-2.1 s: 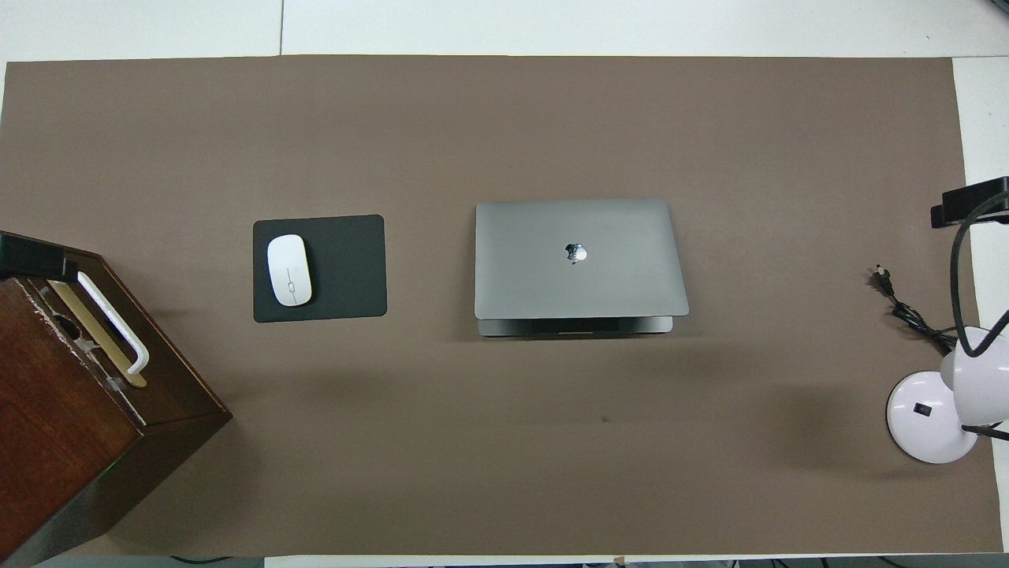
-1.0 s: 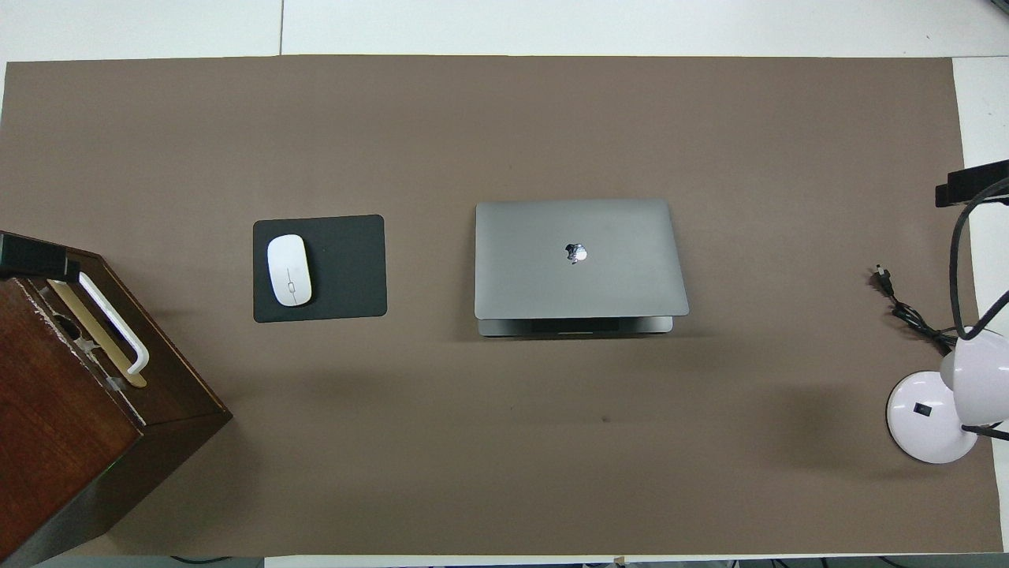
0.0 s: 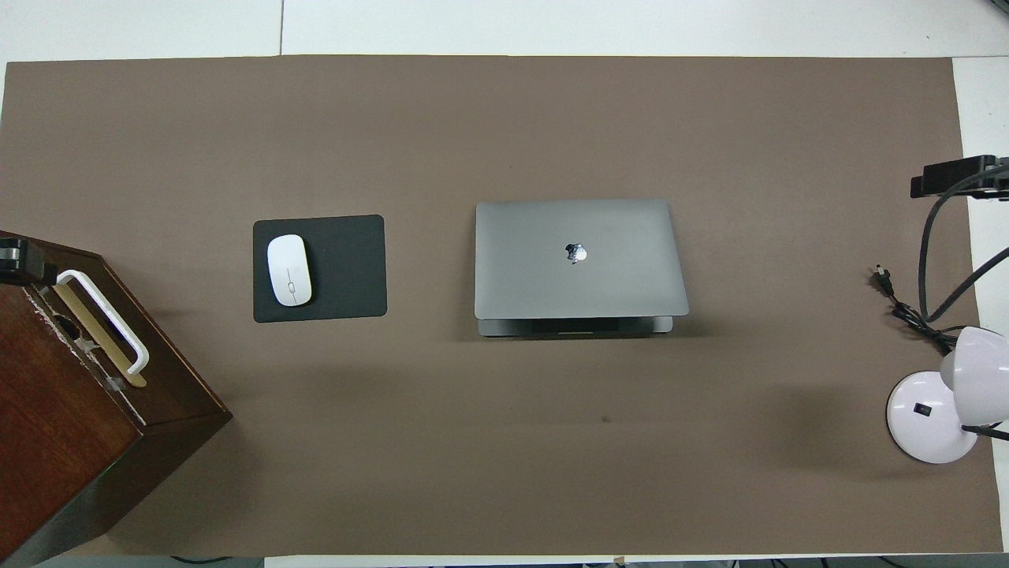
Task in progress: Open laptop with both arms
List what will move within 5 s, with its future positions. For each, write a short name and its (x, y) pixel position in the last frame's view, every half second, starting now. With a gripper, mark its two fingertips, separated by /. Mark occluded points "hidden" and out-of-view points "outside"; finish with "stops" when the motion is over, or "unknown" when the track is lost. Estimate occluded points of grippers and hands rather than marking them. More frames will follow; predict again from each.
robot's left gripper: (48, 273)/(18, 275) (30, 244)/(29, 244) (49, 214)/(48, 214) (143, 232)/(143, 232) (225, 262)/(225, 262) (290, 274)/(289, 274) (354, 273)/(353, 273) (398, 283)/(397, 283) (435, 307)/(435, 307) (451, 299)/(450, 299) (467, 298)/(466, 297)
robot's right gripper: (1003, 188)/(919, 185) (963, 197)/(895, 180) (859, 227)/(828, 175) (764, 259)/(747, 205) (744, 310)/(733, 266) (711, 343)/(708, 300) (664, 360)/(656, 315) (635, 363)/(622, 318) (627, 357)/(612, 312) (622, 347)/(606, 304) (616, 340)/(600, 296)

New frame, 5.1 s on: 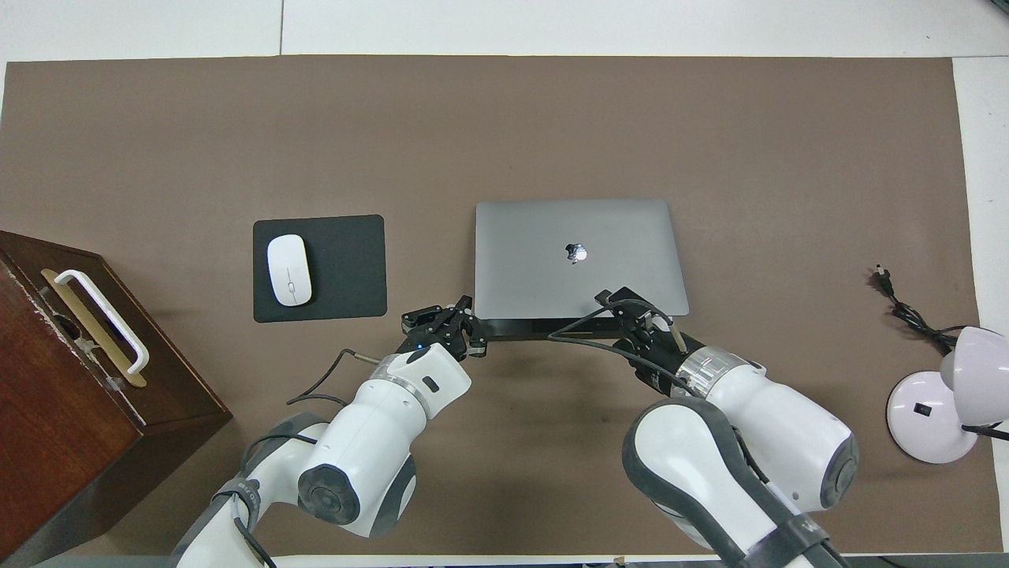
silver laptop: (579, 268) (579, 268) (579, 268) (579, 268) (579, 268) (579, 268) (577, 268) (576, 267) (577, 245) (577, 232) (577, 224)
robot's right gripper: (615, 340)/(599, 296) (615, 333)/(598, 289) (614, 331)/(597, 287) (614, 331)/(597, 287) (611, 325)/(594, 281) (601, 300)/(584, 255) (603, 268)/(587, 223) (624, 204)/(613, 153) (629, 169)/(620, 117) (624, 150)/(615, 98) (629, 130)/(621, 75)

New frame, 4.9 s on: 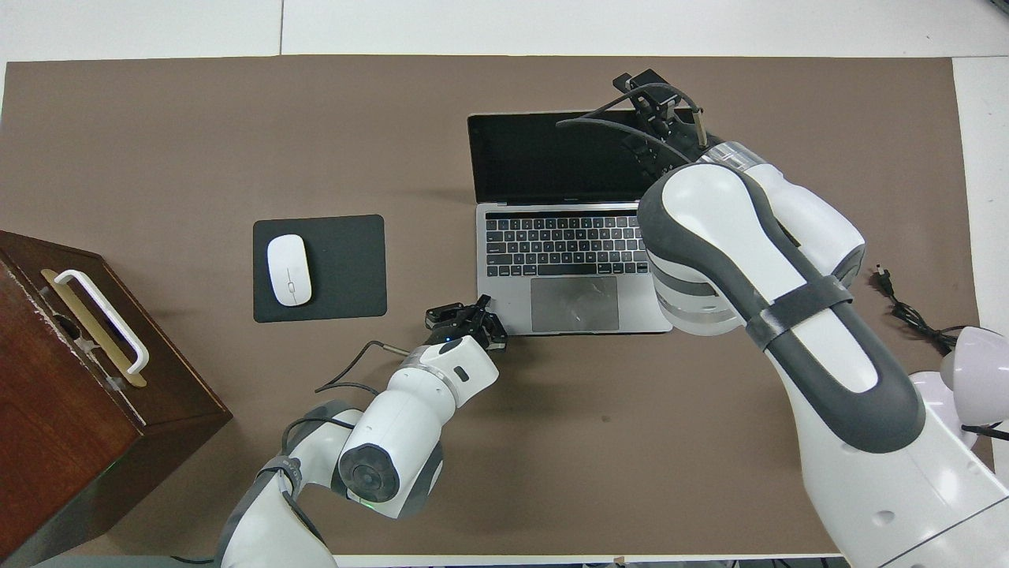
robot's left gripper: (486, 297)/(486, 297) (487, 287)/(486, 286) (476, 268)/(475, 268) (448, 248)/(447, 248) (391, 214)/(390, 214) (250, 227)/(249, 227) (144, 264)/(116, 259) (123, 286)/(41, 277) (84, 318)/outside (76, 307)/outside (75, 308)/outside
robot's right gripper: (627, 134)/(619, 79) (624, 124)/(615, 69) (684, 140)/(663, 96) (801, 119)/(765, 94) (975, 172)/(905, 173) outside/(1000, 292) outside/(995, 315) outside/(930, 302) (998, 262)/(910, 255) outside/(941, 265) outside/(928, 255)

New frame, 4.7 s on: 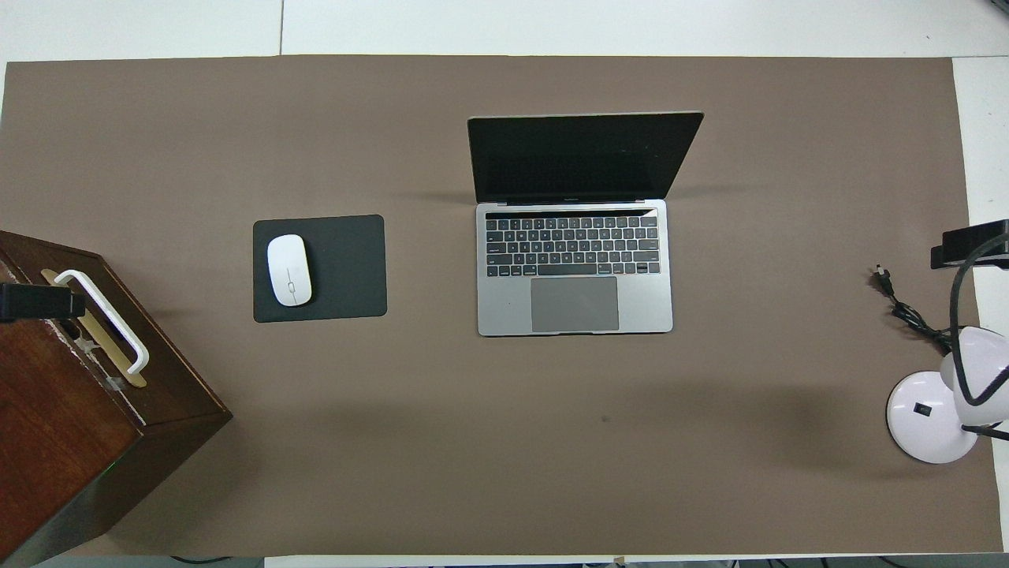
robot's left gripper: (72, 304)/outside (77, 314)/outside (79, 326)/outside stops
robot's right gripper: outside/(940, 257) outside/(926, 256) outside/(928, 253) outside/(940, 249) outside/(945, 247) outside/(941, 229) stops

